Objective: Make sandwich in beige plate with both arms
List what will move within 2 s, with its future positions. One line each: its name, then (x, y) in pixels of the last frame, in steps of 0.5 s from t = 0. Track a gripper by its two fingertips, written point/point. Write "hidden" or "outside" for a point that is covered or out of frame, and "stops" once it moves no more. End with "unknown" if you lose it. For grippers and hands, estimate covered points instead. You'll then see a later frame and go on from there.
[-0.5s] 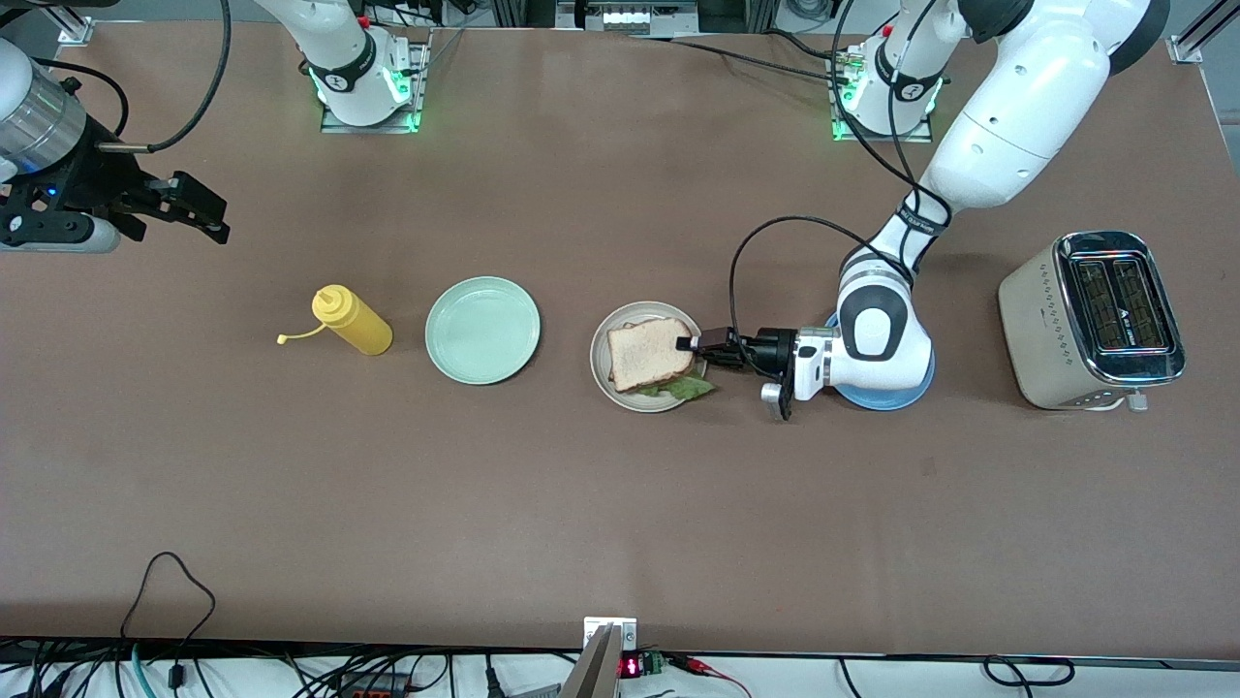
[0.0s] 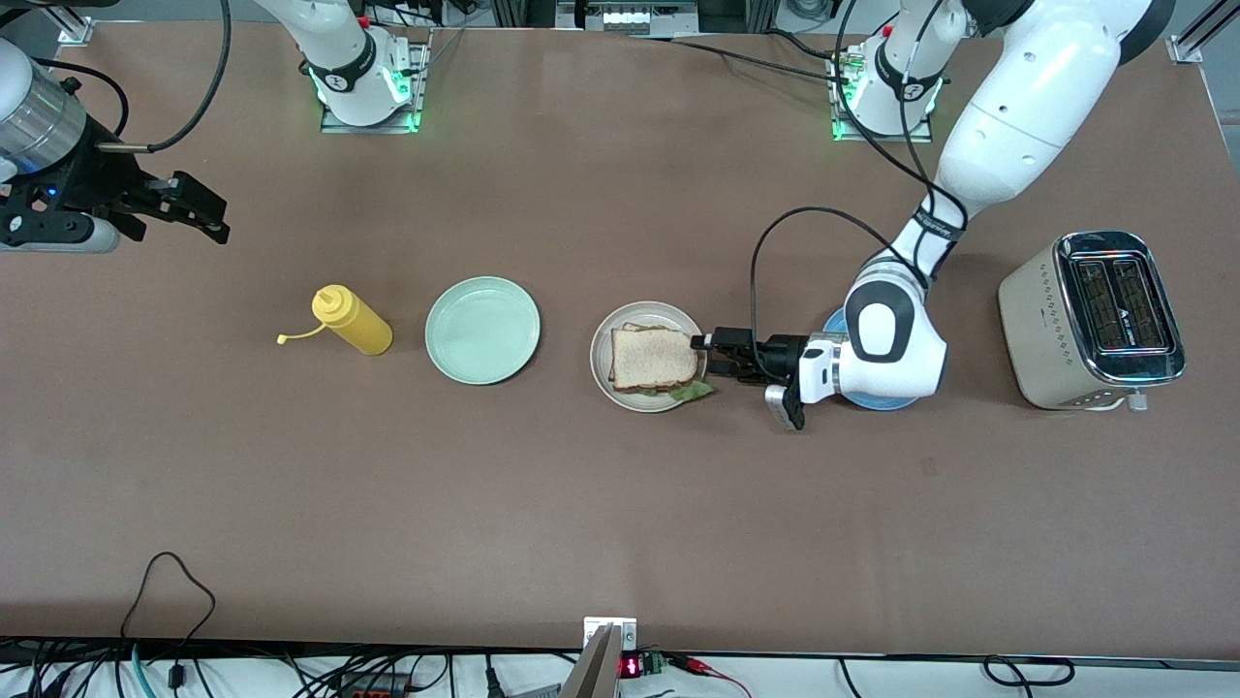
robot's left gripper: (692, 343)/(708, 365) (723, 332)/(755, 358) (800, 318)/(848, 343) (900, 294)/(962, 317) (1014, 273)/(1094, 290)

